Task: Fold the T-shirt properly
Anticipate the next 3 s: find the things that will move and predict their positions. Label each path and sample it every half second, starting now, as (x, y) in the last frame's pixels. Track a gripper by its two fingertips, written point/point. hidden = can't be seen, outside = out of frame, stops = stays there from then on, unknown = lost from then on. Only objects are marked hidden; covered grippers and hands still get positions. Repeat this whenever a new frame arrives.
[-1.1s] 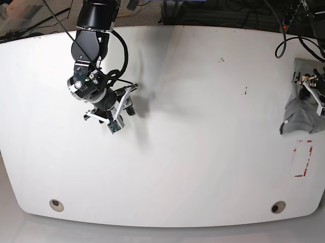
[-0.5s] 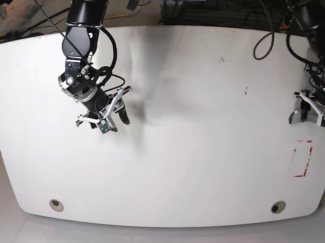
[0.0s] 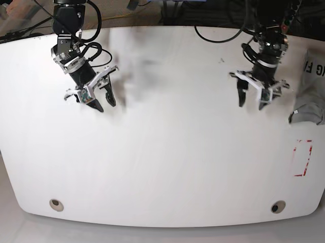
robot's left gripper: (262, 109)/(245, 107) (231, 54)/(215, 49) (238, 7)/(222, 4) outside outside outside (235, 6)/(223, 6)
robot's right gripper: (109, 106)/(99, 111) (94, 69)/(84, 72) (88, 21)/(78, 23) outside outside (121, 5)/(113, 5) (123, 11)/(115, 12)

